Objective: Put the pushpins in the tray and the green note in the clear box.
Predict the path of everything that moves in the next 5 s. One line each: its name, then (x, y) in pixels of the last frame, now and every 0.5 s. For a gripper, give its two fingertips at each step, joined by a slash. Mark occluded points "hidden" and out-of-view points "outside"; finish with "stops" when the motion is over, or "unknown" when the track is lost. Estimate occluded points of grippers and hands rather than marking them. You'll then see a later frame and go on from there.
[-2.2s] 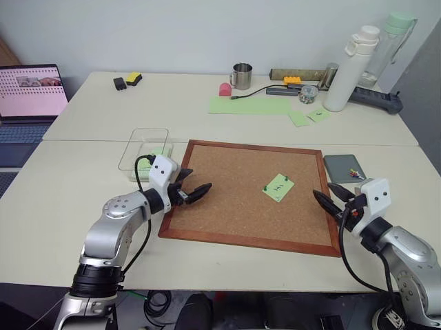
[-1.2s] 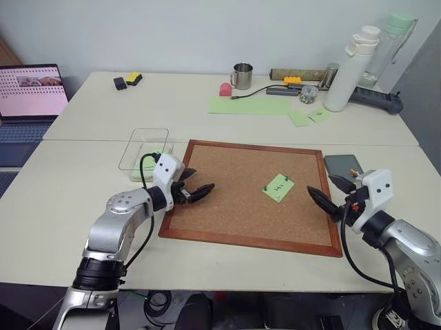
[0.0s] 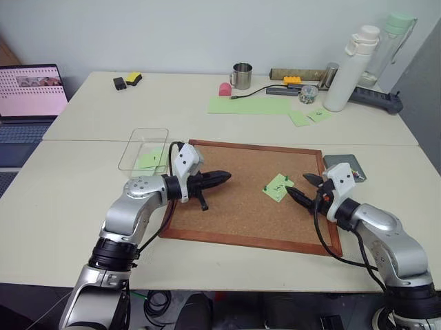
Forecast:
green pushpin: (286, 178) (285, 178) (284, 179) (283, 179) (284, 171) (284, 164) hidden (340, 166) (337, 168) (333, 171) (333, 171)
left gripper: (231, 175)/(229, 173) (233, 185)/(231, 183) (235, 191)/(232, 189) (236, 195)/(233, 193) (237, 195)/(234, 193) (238, 195)/(236, 192) (237, 192)/(235, 190) (233, 193)/(230, 191) stops
right gripper: (285, 186)/(302, 175) (283, 183)/(296, 174) (282, 180)/(289, 175) (280, 179)/(283, 176) (281, 171)/(284, 168) (281, 163)/(284, 160) (335, 158)/(337, 155) (340, 163)/(342, 161) (305, 179)/(312, 172) (263, 197)/(277, 186) (264, 199)/(273, 191)

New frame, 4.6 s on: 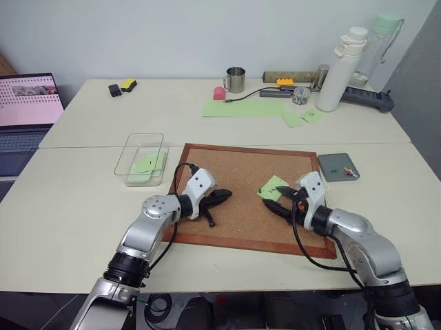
green paper note: (273, 190) (273, 190) (273, 190) (273, 188) (273, 188) (272, 188) (271, 188) (271, 188) (271, 188) (270, 182) (269, 173)
white pushpin: (271, 200) (271, 200) (270, 199) (283, 173) (319, 163) hidden (343, 166) stops
green pushpin: (260, 190) (260, 190) (260, 190) (260, 190) (260, 190) (259, 190) hidden (258, 190) (257, 190) (256, 185) (257, 179)
right gripper: (262, 199)/(276, 188) (264, 199)/(273, 191) (267, 198)/(269, 195) (280, 172)/(283, 169) (317, 161)/(319, 159) (322, 157)/(335, 152) (275, 176)/(293, 165) (248, 192)/(260, 181) (252, 190)/(257, 185) (253, 184)/(256, 181) (254, 179)/(257, 176)

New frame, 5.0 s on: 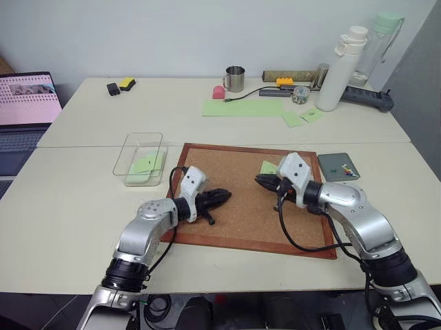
green paper note: (269, 173) (263, 166) (254, 162) (245, 162) (243, 163) (240, 168) (256, 172) (285, 175) (278, 161) (181, 119) (149, 137)
green pushpin: (257, 179) (252, 177) (243, 177) (235, 180) (233, 181) (237, 173) hidden hidden hidden hidden hidden
left gripper: (232, 194)/(228, 191) (240, 173)/(237, 171) (248, 164)/(245, 163) (251, 163)/(248, 161) (249, 164)/(246, 163) (244, 169)/(241, 167) (259, 174)/(256, 171) (288, 178)/(285, 174) (281, 164)/(277, 161) (185, 122)/(181, 120) (152, 136)/(148, 135)
right gripper: (254, 179)/(257, 176) (249, 178)/(250, 175) (240, 178)/(241, 175) (233, 182)/(233, 178) (231, 185)/(231, 180) (235, 176)/(235, 171) (276, 166)/(277, 162) (341, 159)/(343, 157) (330, 154)/(348, 148) (282, 160)/(298, 143) (261, 168)/(275, 146)

